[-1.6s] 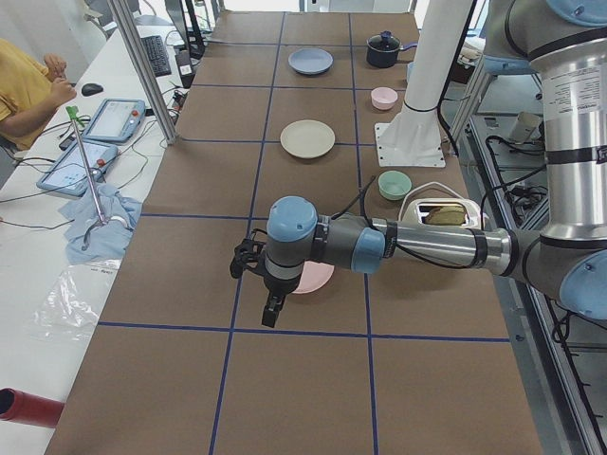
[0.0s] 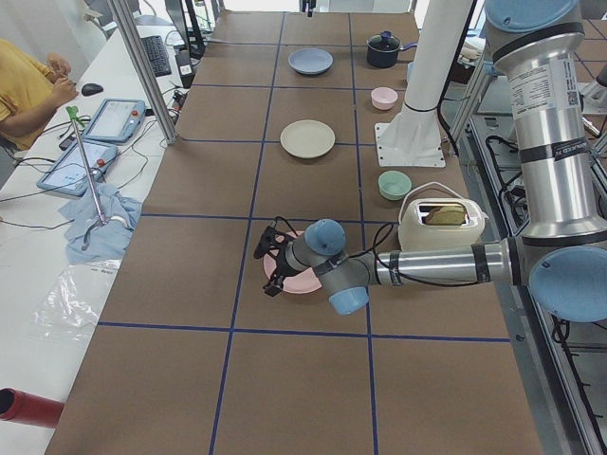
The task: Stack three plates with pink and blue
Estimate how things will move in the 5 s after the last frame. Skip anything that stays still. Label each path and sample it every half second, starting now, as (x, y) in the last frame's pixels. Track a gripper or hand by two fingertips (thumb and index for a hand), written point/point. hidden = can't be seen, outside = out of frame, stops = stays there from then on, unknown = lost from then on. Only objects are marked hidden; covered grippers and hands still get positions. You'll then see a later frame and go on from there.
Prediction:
pink plate: (297, 262) (297, 262) (299, 259) (306, 249) (302, 209) (301, 175) (305, 153) (308, 136) stops
human hand on the left: (57, 69)/(66, 71) (61, 64)/(71, 61) (65, 63)/(74, 59) (66, 73)/(76, 76) (58, 67)/(62, 66) (49, 58)/(50, 54) (43, 48)/(42, 44) (38, 40)/(35, 36) stops
robot's left gripper: (265, 287)/(277, 261) (281, 300)/(290, 275) (290, 297)/(295, 282) (294, 277)/(295, 276) (292, 240)/(293, 239) (291, 183)/(291, 182) (302, 152)/(302, 151) (306, 149)/(306, 148) (299, 156)/(301, 143) (267, 194)/(280, 177) (242, 239)/(263, 223)
robot's right gripper: (310, 18)/(304, 13) (310, 19)/(305, 14) (311, 19)/(305, 14) (311, 19)/(305, 14) (312, 19)/(306, 15) (313, 19)/(307, 15) (313, 19)/(307, 15) (313, 19)/(307, 15) (313, 20)/(307, 15) (313, 30)/(309, 23) (315, 43)/(313, 36)

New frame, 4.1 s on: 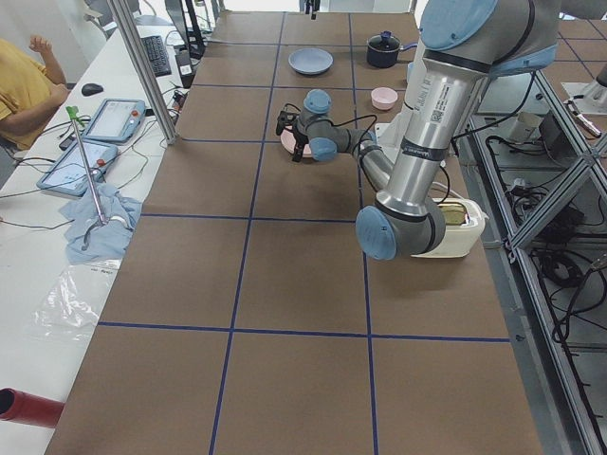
blue plate: (310, 61) (310, 61) (310, 61) (310, 61) (310, 61) (309, 64) (306, 71) (299, 85) (294, 100) (304, 120) (311, 133)
human hand on the left: (36, 42)/(33, 38) (37, 42)/(33, 37) (37, 43)/(33, 37) (38, 43)/(34, 37) (39, 44)/(34, 37) (44, 52)/(38, 46) (46, 57)/(40, 52) (45, 57)/(39, 50) (44, 57)/(38, 48) stops
human hand on the right: (61, 85)/(67, 90) (61, 78)/(68, 81) (62, 75)/(69, 79) (63, 76)/(71, 81) (64, 77)/(72, 82) (51, 68)/(59, 70) (43, 63)/(52, 62) stops
robot's left gripper: (293, 160)/(297, 145) (258, 207)/(274, 190) (242, 242)/(263, 226) (242, 244)/(263, 229) (241, 244)/(262, 229) (241, 245)/(262, 229) (232, 281)/(251, 260) (252, 320)/(261, 289) (264, 320)/(269, 287) stops
robot's right gripper: (313, 20)/(308, 15) (314, 33)/(310, 26) (315, 44)/(313, 38) (315, 49)/(314, 43) (314, 53)/(313, 48) (310, 52)/(310, 52) (300, 53)/(300, 52) (288, 63)/(287, 63) (292, 90)/(292, 90) (307, 109)/(307, 109) (307, 114)/(307, 111)

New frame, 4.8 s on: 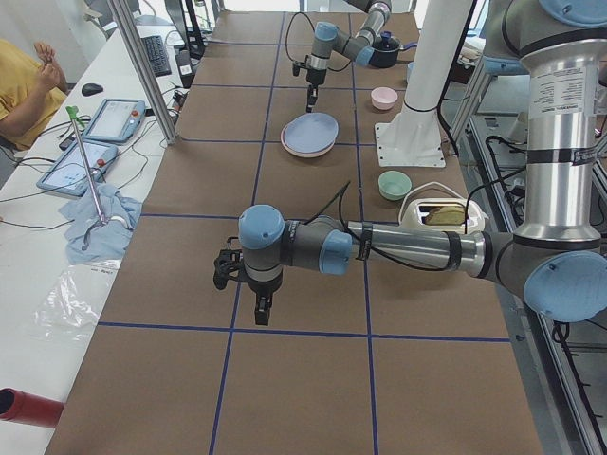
human hand on the left: (42, 54)/(35, 45) (44, 56)/(38, 47) (47, 57)/(41, 50) (48, 60)/(42, 53) stops
robot's left gripper: (264, 319)/(269, 287) (265, 321)/(270, 288) (270, 323)/(273, 291) (269, 328)/(281, 295) (277, 341)/(289, 308) (279, 347)/(291, 314) (281, 349)/(293, 315) (281, 348)/(293, 315) (281, 349)/(293, 316) stops
robot's right gripper: (308, 113)/(308, 112) (302, 107)/(301, 100) (287, 73)/(285, 64) (284, 44)/(279, 35) (301, 20)/(297, 11) (316, 13)/(313, 4) (321, 13)/(318, 4) stops

